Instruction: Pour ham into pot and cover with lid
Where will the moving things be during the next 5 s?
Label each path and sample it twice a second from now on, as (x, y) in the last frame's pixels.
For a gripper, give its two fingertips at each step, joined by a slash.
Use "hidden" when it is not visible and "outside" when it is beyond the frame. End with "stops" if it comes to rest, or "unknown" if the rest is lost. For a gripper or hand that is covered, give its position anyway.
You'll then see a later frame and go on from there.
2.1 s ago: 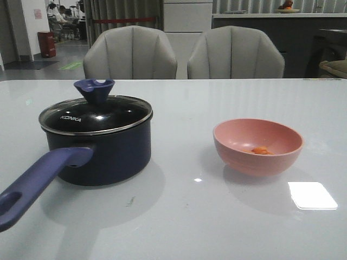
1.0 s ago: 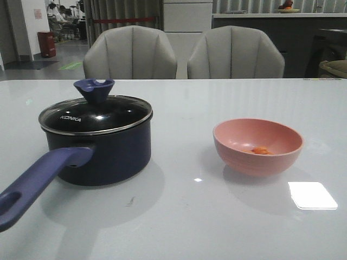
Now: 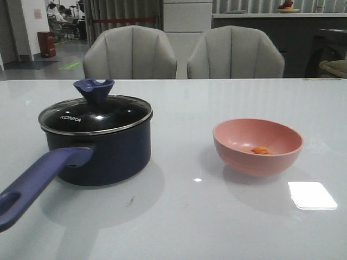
glass lid with blue knob: (95, 110) (95, 110) (95, 110) (95, 110) (95, 110) (95, 110) (95, 110) (90, 107) (64, 91) (38, 75) (14, 73)
robot's left gripper: outside outside outside outside/(12, 39) (69, 53)/(106, 53) (93, 89)/(127, 90) (99, 95)/(134, 95) (103, 112)/(136, 111) (108, 110)/(134, 110) (94, 71)/(122, 70) outside/(18, 69)

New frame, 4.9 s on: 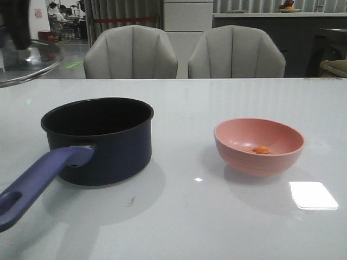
glass lid with blue knob: (16, 61) (4, 127) (8, 164) (9, 165) stops
robot's left gripper: (8, 58)/(41, 58) outside outside outside outside/(5, 145) outside/(7, 54) outside outside stops

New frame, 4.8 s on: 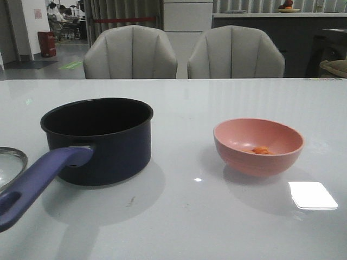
pink bowl: (258, 146) (258, 146) (258, 146) (255, 142) (202, 89) (122, 40) (91, 38) (83, 42) (84, 42) (141, 34) (223, 60)
orange ham slices: (260, 152) (260, 152) (260, 152) (255, 148) (201, 97) (122, 65) (97, 70) hidden hidden hidden hidden
robot's right gripper: outside (342, 65)/outside (289, 111)/(316, 116) (285, 127)/(296, 129) (241, 83)/(250, 84) (151, 1)/(162, 1) outside outside outside outside (250, 32)/(259, 33)

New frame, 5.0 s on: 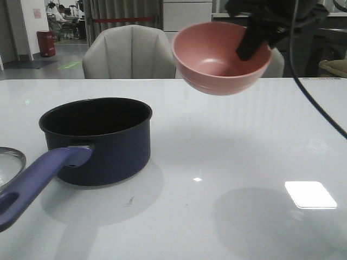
pink bowl: (222, 58) (248, 126) (254, 150) stops
robot's right gripper: (246, 30)/(256, 31) (270, 99)/(280, 100) (269, 113)/(284, 114) (281, 54)/(304, 54) outside outside stops

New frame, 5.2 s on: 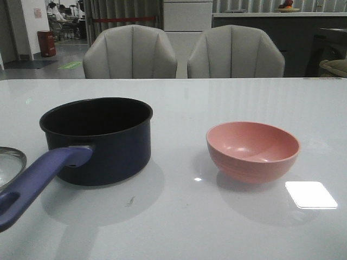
glass lid with blue knob: (10, 167) (10, 167) (10, 167) (11, 165) (14, 133) (32, 80) (93, 95) (95, 106) stops
robot's left gripper: outside outside/(9, 153) outside/(6, 171) outside outside/(4, 143) (23, 73)/(51, 73) (100, 89)/(124, 92) (105, 98)/(128, 102) (107, 100)/(130, 104) (107, 105)/(129, 110) (105, 105)/(127, 110)

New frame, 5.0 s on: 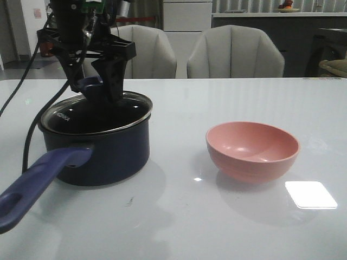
robot's left gripper: (105, 105)/(127, 110) (103, 105)/(128, 111) (102, 111)/(132, 117) (97, 91)/(129, 96) outside outside stops

